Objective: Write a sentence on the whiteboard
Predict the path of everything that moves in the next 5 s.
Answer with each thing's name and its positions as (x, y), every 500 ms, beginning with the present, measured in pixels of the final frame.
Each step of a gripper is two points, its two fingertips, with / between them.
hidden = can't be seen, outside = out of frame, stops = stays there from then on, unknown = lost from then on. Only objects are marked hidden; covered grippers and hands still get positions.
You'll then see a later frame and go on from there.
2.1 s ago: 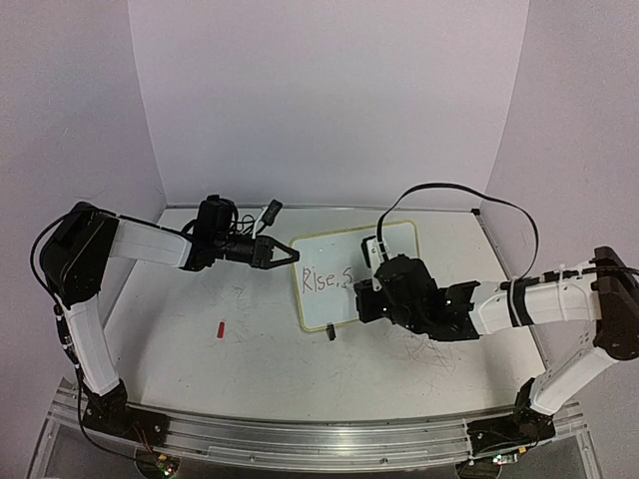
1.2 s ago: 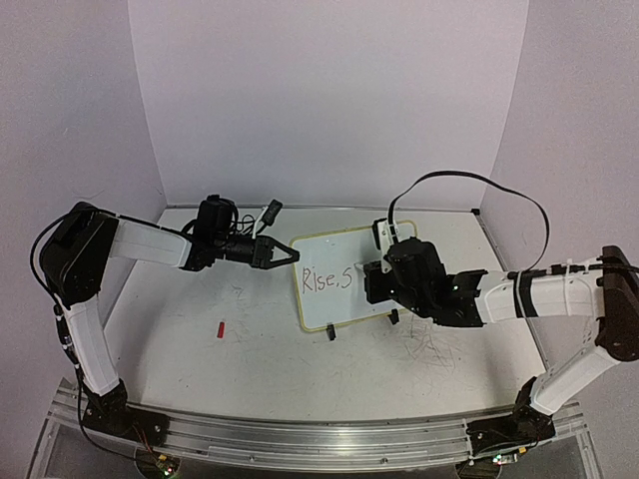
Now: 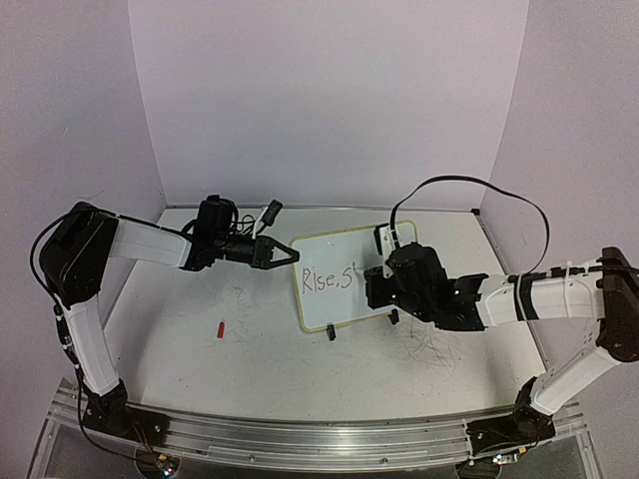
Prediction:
white marker pen: (371, 274) (370, 284) (370, 286) (371, 279) (372, 278) (374, 283) (376, 286) (378, 285) (386, 269) (380, 269) (375, 268)
right gripper: (365, 270)/(365, 276) (364, 281)/(364, 287) (364, 283)/(364, 289) (364, 275)/(364, 281) (366, 274)/(366, 280) (367, 279)/(367, 285) (369, 283)/(369, 289) (371, 281)/(371, 287) (379, 265)/(379, 271) (374, 265)/(374, 271) (368, 264)/(368, 270)

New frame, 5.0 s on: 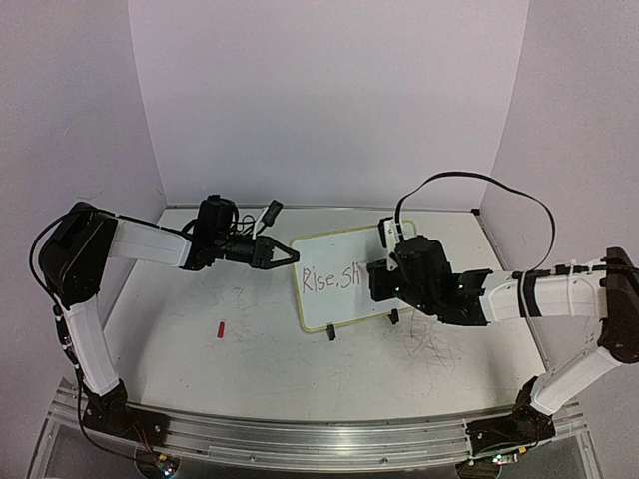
white marker pen: (374, 267) (381, 270) (379, 274) (379, 281) (380, 288) (380, 272) (379, 273) (380, 279) (381, 284) (380, 279) (380, 272)
right gripper: (367, 263)/(367, 269) (374, 266)/(374, 272) (372, 270)/(372, 276) (372, 277)/(372, 283) (373, 284)/(373, 290) (374, 269)/(374, 275) (373, 270)/(373, 276) (374, 275)/(374, 281) (375, 280)/(375, 286) (374, 276)/(374, 282) (373, 268)/(373, 274)

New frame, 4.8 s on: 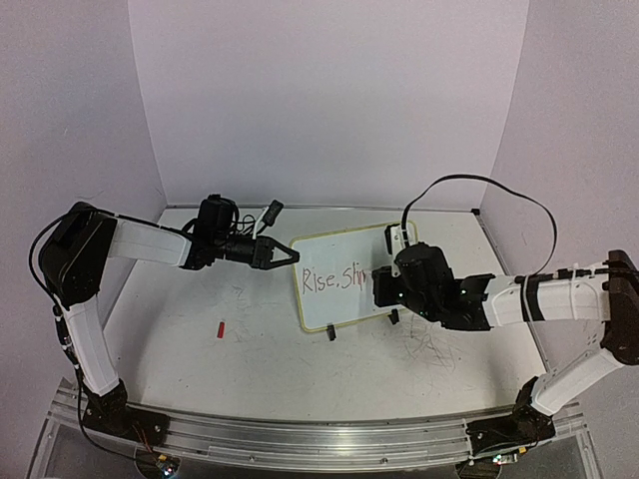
white marker pen: (379, 273) (381, 271) (384, 274) (388, 278) (388, 279) (389, 277) (390, 275) (390, 273) (388, 274) (389, 281) (403, 268)
right gripper: (372, 270)/(372, 276) (375, 267)/(375, 273) (378, 270)/(378, 276) (381, 274)/(381, 280) (381, 275)/(381, 281) (382, 273)/(382, 279) (384, 271)/(384, 277) (384, 269)/(384, 275) (382, 271)/(382, 277) (382, 277)/(382, 283) (396, 264)/(396, 270)

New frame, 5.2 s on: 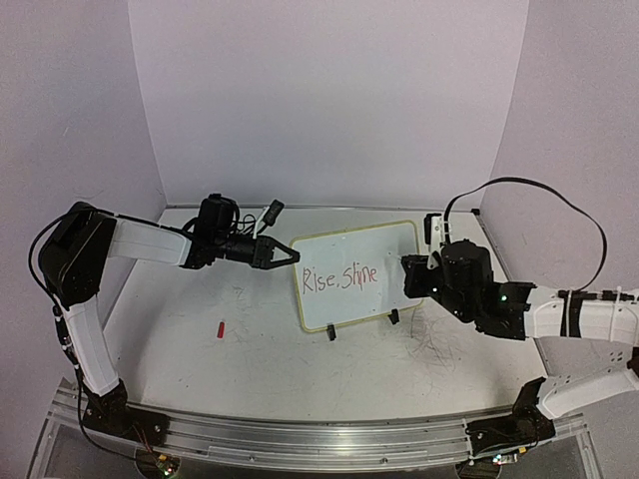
white marker pen: (409, 260) (404, 269) (403, 270) (402, 271) (401, 278) (400, 283) (405, 279) (402, 273) (398, 273) (398, 279) (402, 283)
right gripper: (402, 256)/(402, 262) (397, 266)/(397, 272) (396, 267)/(396, 273) (395, 268)/(395, 274) (394, 275)/(394, 281) (394, 280)/(394, 286) (399, 276)/(399, 282) (395, 270)/(395, 276) (391, 270)/(391, 276) (391, 276)/(391, 282) (396, 280)/(396, 286)

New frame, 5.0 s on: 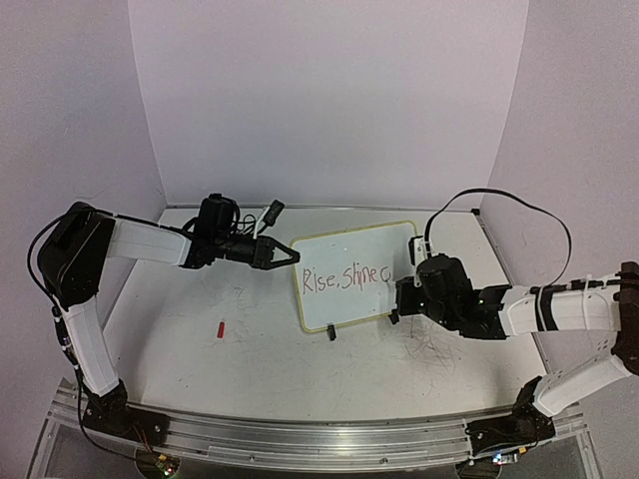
white marker pen: (402, 283) (406, 276) (408, 268) (413, 267) (409, 270) (410, 273) (412, 281) (410, 273) (412, 270) (415, 273) (424, 273)
right gripper: (396, 280)/(396, 286) (399, 272)/(399, 278) (401, 265)/(401, 271) (406, 264)/(406, 270) (402, 266)/(402, 272) (403, 271)/(403, 276) (405, 277)/(405, 283) (403, 270)/(403, 276) (405, 267)/(405, 273) (408, 270)/(408, 276) (417, 269)/(417, 275)

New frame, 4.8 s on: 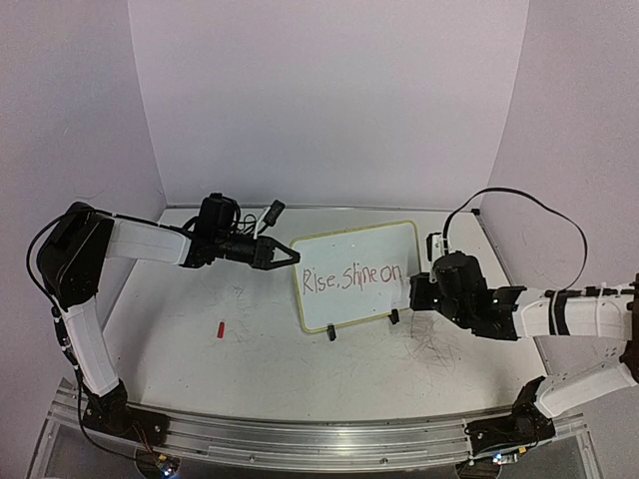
white marker pen: (417, 279) (437, 259) (434, 267) (425, 275) (423, 278) (421, 276) (431, 269) (437, 269) (436, 271) (434, 271) (392, 282)
red marker cap: (221, 329) (221, 329) (221, 329) (221, 329) (221, 329) (221, 329) (221, 329) (221, 329) (221, 329) hidden (308, 302)
left gripper: (300, 253)/(300, 259) (298, 241)/(297, 247) (261, 242)/(261, 248) (248, 258)/(249, 264) (252, 270)/(252, 276) (252, 271)/(252, 277) (249, 275)/(249, 281) (235, 315)/(233, 322) (225, 327)/(220, 334) (223, 321)/(219, 327) (285, 304)/(287, 312)
right gripper: (410, 276)/(410, 282) (431, 254)/(430, 260) (428, 262)/(427, 268) (419, 271)/(418, 277) (417, 274)/(416, 280) (415, 273)/(415, 279) (425, 265)/(424, 271) (431, 265)/(430, 271) (431, 267)/(430, 273) (429, 267)/(428, 273) (390, 278)/(390, 284)

